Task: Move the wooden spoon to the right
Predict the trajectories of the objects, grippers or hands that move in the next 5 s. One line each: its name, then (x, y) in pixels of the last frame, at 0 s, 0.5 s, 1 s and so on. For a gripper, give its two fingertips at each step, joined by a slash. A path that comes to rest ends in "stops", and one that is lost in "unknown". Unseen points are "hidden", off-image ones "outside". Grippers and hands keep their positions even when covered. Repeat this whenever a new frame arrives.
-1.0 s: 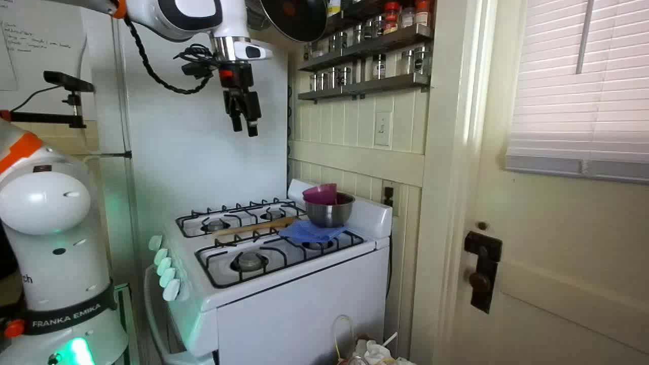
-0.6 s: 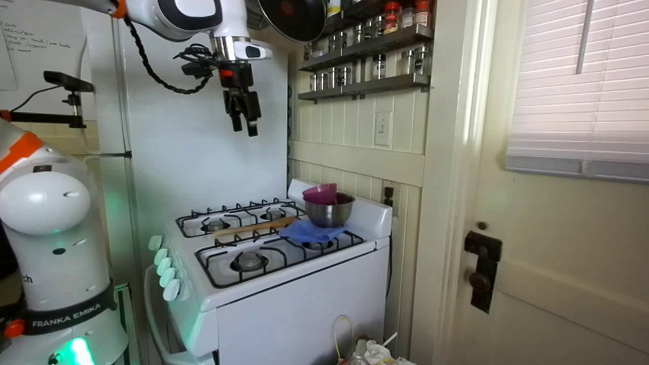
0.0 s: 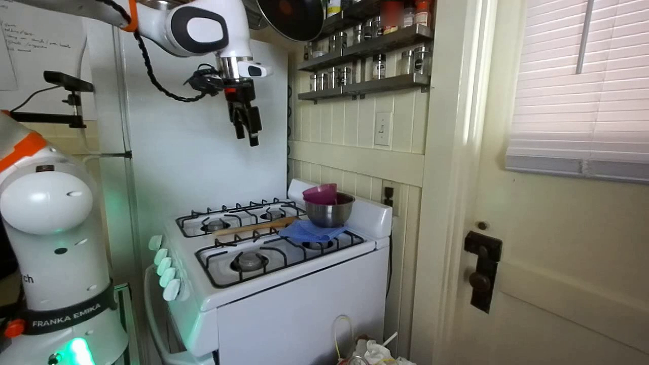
wooden spoon: (257, 226) (257, 226) (257, 226) (257, 226) (257, 226) (257, 226) (257, 226) (257, 225) (256, 214) (246, 201) (237, 199)
gripper: (255, 146)/(243, 140) (247, 180)/(236, 170) (246, 200)/(236, 189) (251, 213)/(241, 201) (255, 227)/(245, 216) (256, 226)/(249, 218) (257, 229)/(251, 223) (257, 228)/(255, 226) (257, 221)/(254, 219) (242, 201)/(239, 199) (236, 203)/(232, 202)

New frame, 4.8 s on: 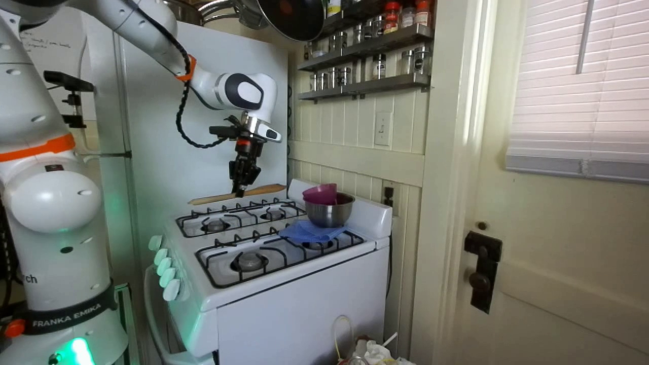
wooden spoon: (239, 194) (234, 208) (239, 216) (248, 222) (258, 227) (264, 235) (270, 242) stops
gripper: (240, 198)/(236, 196) (230, 214)/(227, 212) (227, 223)/(227, 220) (230, 225)/(231, 221) (246, 231)/(247, 228) (261, 237)/(263, 234) (260, 246)/(262, 243) (260, 247)/(264, 242) (253, 242)/(262, 231) (246, 229)/(251, 218) (245, 228)/(250, 217)

